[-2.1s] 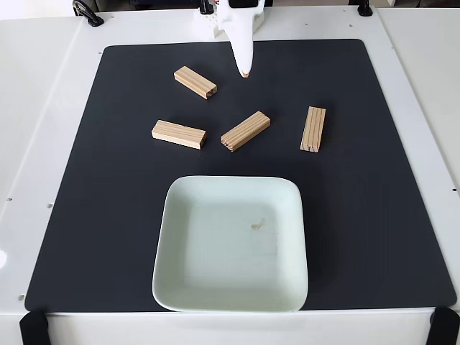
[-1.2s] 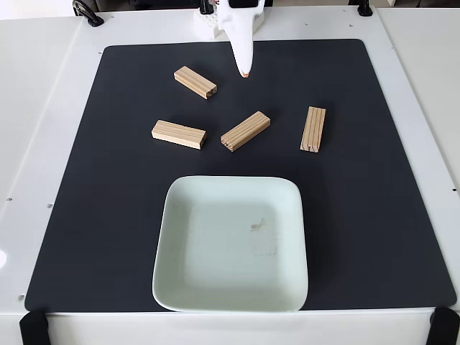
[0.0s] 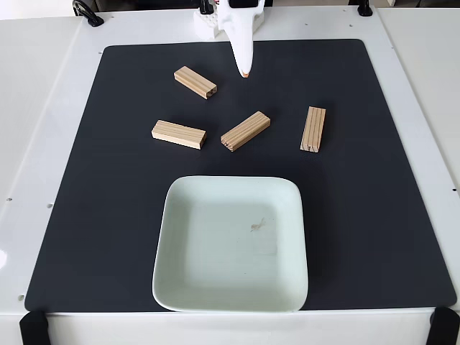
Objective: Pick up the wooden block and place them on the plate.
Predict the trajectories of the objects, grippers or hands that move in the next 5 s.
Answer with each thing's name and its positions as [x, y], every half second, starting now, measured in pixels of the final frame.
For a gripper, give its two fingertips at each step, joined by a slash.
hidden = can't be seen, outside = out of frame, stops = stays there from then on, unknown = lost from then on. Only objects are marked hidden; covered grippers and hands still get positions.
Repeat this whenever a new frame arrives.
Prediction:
wooden block: [313, 129] [313, 129] [313, 129] [313, 129] [313, 129] [313, 129] [313, 129] [313, 130] [314, 130] [313, 130] [315, 103]
gripper: [245, 80]/[245, 80] [247, 72]/[247, 71] [285, 44]/[286, 43] [317, 57]/[320, 57] [304, 94]/[332, 96] [297, 109]/[331, 109] [298, 121]/[331, 123] [299, 129]/[331, 132] [307, 136]/[340, 139] [308, 136]/[319, 137] [310, 113]/[321, 113]

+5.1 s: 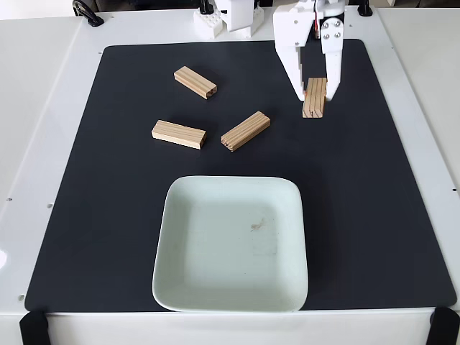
wooden block: [315, 98] [323, 86] [254, 231] [237, 247] [238, 258] [238, 268] [239, 275] stops
gripper: [309, 103]/[320, 103] [313, 98]/[324, 95] [254, 229]/[257, 233] [240, 248]/[240, 254] [235, 249]/[234, 256] [237, 245]/[235, 275] [254, 163]/[254, 163] [244, 96]/[244, 96] [218, 55]/[219, 55] [197, 63]/[201, 62] [189, 80]/[223, 70]

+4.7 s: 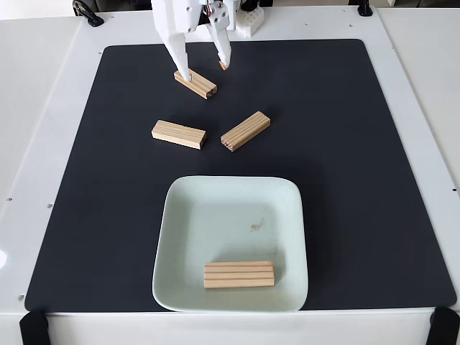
wooden block: [195, 83] [195, 83] [195, 83] [195, 83] [196, 83] [198, 82] [205, 86] [241, 105] [277, 125] [264, 183] [249, 217]
gripper: [191, 85]/[218, 76] [187, 70]/[218, 62] [189, 70]/[219, 62] [188, 88]/[217, 79] [189, 93]/[217, 84] [190, 93]/[198, 90] [192, 93]/[201, 91] [263, 57]/[276, 55] [285, 111]/[291, 111] [255, 195]/[255, 200] [238, 221]/[237, 228]

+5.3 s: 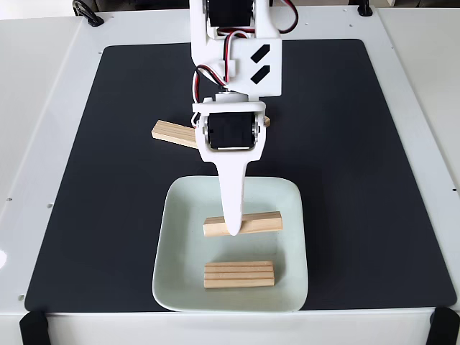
wooden block: [243, 224] [238, 231] [236, 238] [233, 226] stops
gripper: [238, 222]/[237, 228] [232, 230]/[230, 235] [228, 229]/[220, 255] [233, 142]/[230, 152] [207, 113]/[207, 114] [193, 96]/[193, 96] [173, 107]/[157, 129] [177, 120]/[164, 141] [178, 124]/[165, 145] [184, 123]/[172, 145] [187, 123]/[176, 145]

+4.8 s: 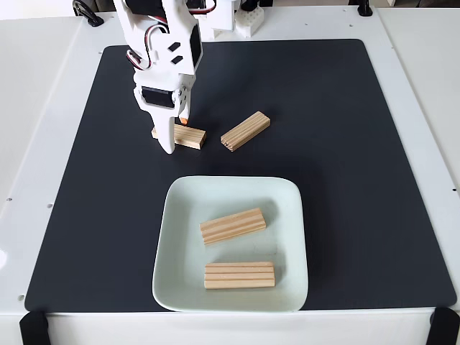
wooden block: [179, 134] [179, 134] [176, 139] [182, 117] [197, 129] [227, 189] [238, 225] [238, 239] stops
gripper: [186, 122]/[175, 145] [191, 124]/[180, 147] [188, 133]/[180, 149] [185, 130]/[181, 138] [211, 121]/[208, 125] [249, 201]/[248, 206] [249, 216]/[249, 224] [246, 179]/[245, 198] [238, 89]/[238, 89] [231, 81]/[232, 81] [233, 98]/[260, 110]

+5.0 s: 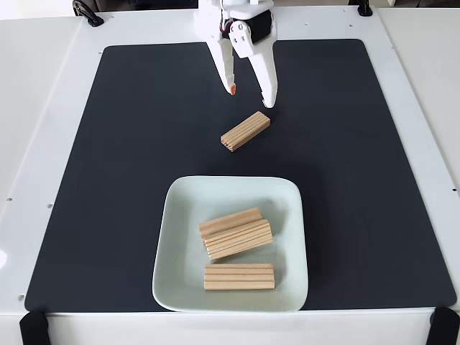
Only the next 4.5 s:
wooden block: [245, 131] [245, 131] [245, 131] [245, 131] [243, 130] [243, 115] [253, 111] [253, 159] [232, 218] [229, 255]
gripper: [233, 98]/[260, 110] [234, 109]/[260, 124] [233, 121]/[256, 138] [236, 130]/[259, 146] [236, 131]/[246, 138] [235, 127]/[242, 132] [250, 93]/[257, 95] [249, 183]/[253, 188] [234, 218]/[235, 223] [225, 218]/[227, 237]

